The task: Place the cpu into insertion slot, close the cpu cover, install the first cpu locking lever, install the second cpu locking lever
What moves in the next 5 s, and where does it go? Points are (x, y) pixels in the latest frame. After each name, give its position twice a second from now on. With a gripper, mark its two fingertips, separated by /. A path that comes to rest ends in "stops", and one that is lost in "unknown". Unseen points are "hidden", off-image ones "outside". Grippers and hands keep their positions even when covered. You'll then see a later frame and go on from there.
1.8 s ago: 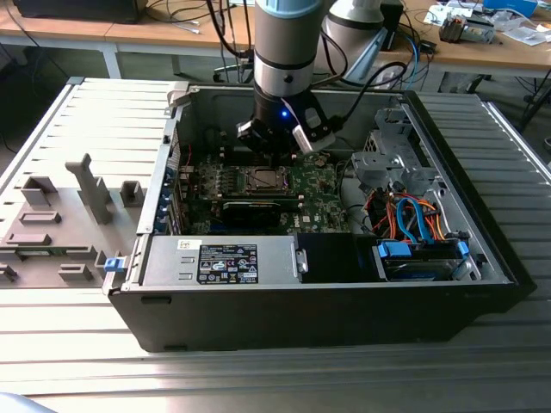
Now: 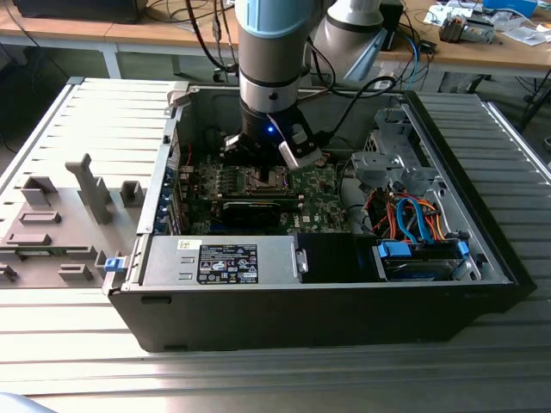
gripper: (265, 177)/(265, 177) (257, 182)/(257, 182) (254, 187)/(254, 187) (247, 192)/(247, 192) (242, 194)/(242, 194) (242, 193)/(242, 193) (242, 191)/(242, 191) stops

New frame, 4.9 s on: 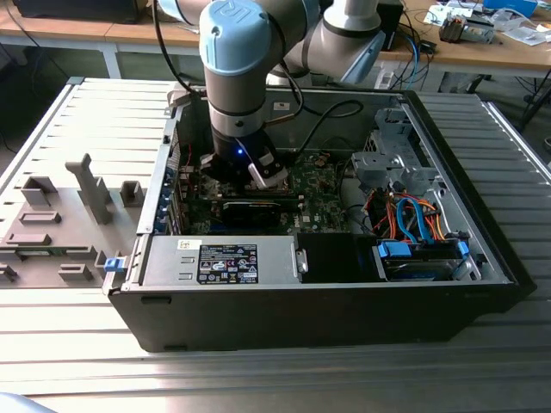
gripper: (242, 189)/(242, 189) (245, 187)/(245, 187) (257, 188)/(257, 188) (265, 188)/(265, 188) (275, 189)/(274, 189) (283, 188)/(283, 188) (288, 185)/(288, 185) (287, 184)/(287, 184) (283, 180)/(283, 180) (276, 176)/(276, 176) (272, 173)/(272, 173)

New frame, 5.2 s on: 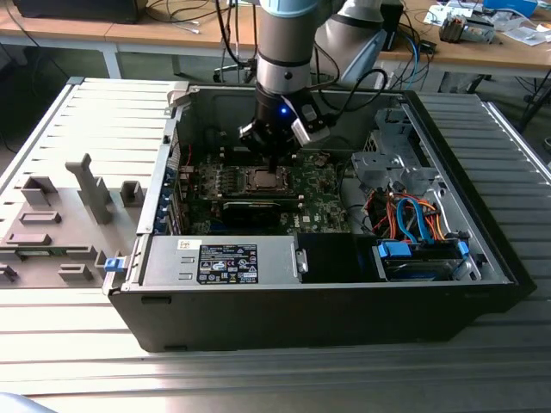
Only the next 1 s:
gripper: (273, 169)/(272, 169) (274, 159)/(273, 159) (274, 154)/(274, 154)

